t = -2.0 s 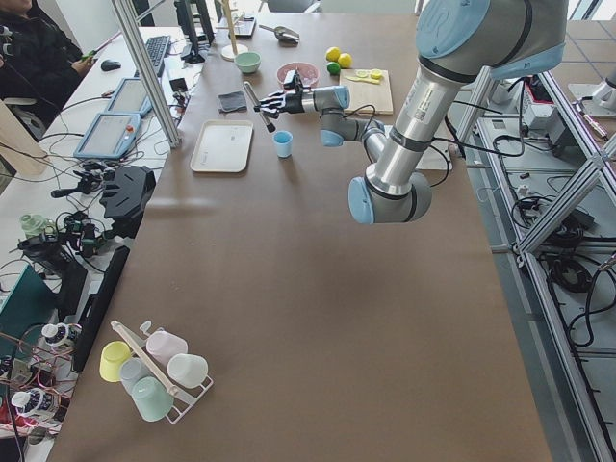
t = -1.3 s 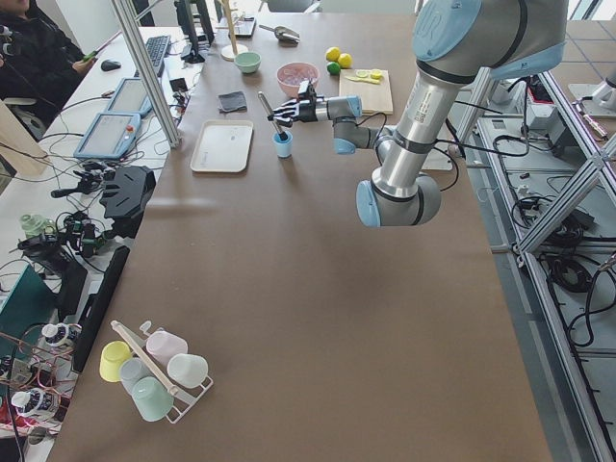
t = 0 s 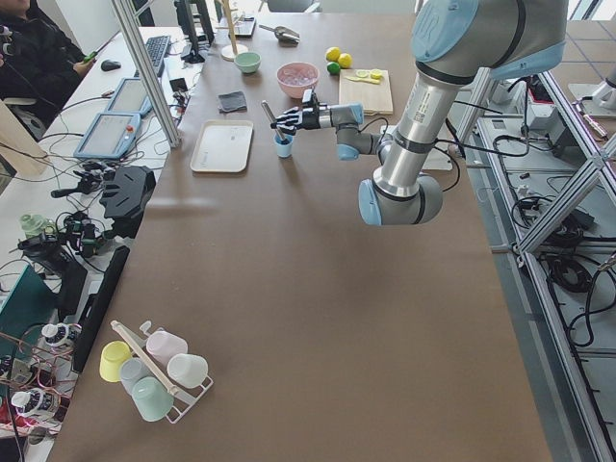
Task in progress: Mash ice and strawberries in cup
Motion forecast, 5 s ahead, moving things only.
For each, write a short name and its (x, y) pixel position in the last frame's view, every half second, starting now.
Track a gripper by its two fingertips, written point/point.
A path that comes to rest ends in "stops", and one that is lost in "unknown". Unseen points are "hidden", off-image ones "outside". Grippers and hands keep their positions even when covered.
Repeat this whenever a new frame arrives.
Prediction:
steel muddler with black tip: (275, 124) (273, 122) (271, 119) (269, 117) (267, 112) (264, 110) (256, 117) (252, 136) (260, 184) (268, 233) (283, 269)
robot's left gripper: (270, 125)/(271, 121) (265, 112)/(266, 107) (265, 121)/(267, 117) (263, 118)/(264, 114) (259, 109)/(260, 105) (265, 113)/(266, 109) (259, 108)/(261, 104) (238, 137)/(241, 132) (232, 180)/(235, 174) (253, 234)/(255, 227) (286, 281)/(288, 273)

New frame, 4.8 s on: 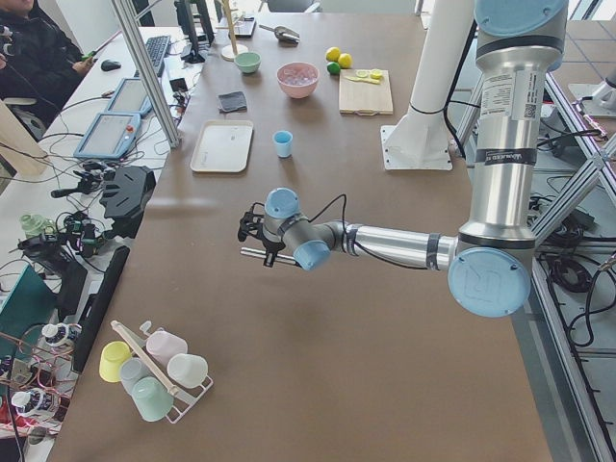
steel muddler with black tip: (272, 257) (293, 282) (297, 288) (298, 291) (299, 294) (299, 294) hidden hidden hidden (299, 294) hidden
robot's left gripper: (271, 263)/(273, 255) (294, 291)/(296, 283) (296, 297)/(302, 274) (287, 297)/(293, 268) (266, 282)/(275, 252) (265, 302)/(273, 269) (283, 322)/(290, 288) (286, 332)/(292, 297) (288, 337)/(293, 301) stops
robot's right gripper: (319, 2)/outside (320, 2)/outside (320, 3)/outside (321, 4)/outside (321, 4)/outside (321, 5)/outside (320, 5)/outside (316, 4)/outside (317, 5)/outside (312, 9)/(314, 2) (309, 11)/(310, 4)

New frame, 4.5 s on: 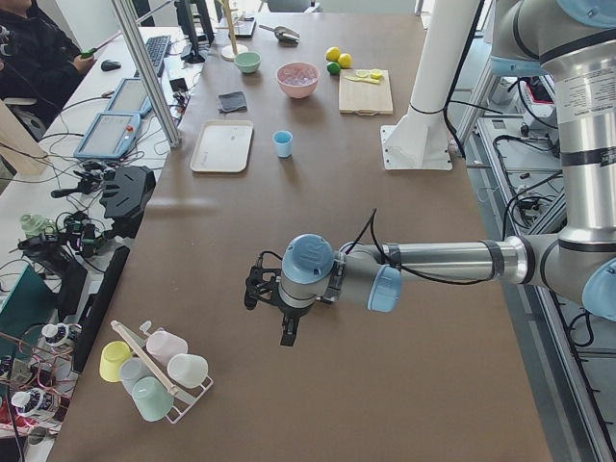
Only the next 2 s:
robot's left gripper: (287, 337)/(292, 301) (285, 337)/(292, 302) (278, 337)/(285, 302) (259, 332)/(268, 297) (253, 332)/(262, 297)
robot's right gripper: (313, 9)/(314, 2) (309, 11)/(310, 4) (307, 11)/(308, 3) (303, 10)/(304, 2) (301, 10)/(301, 2)

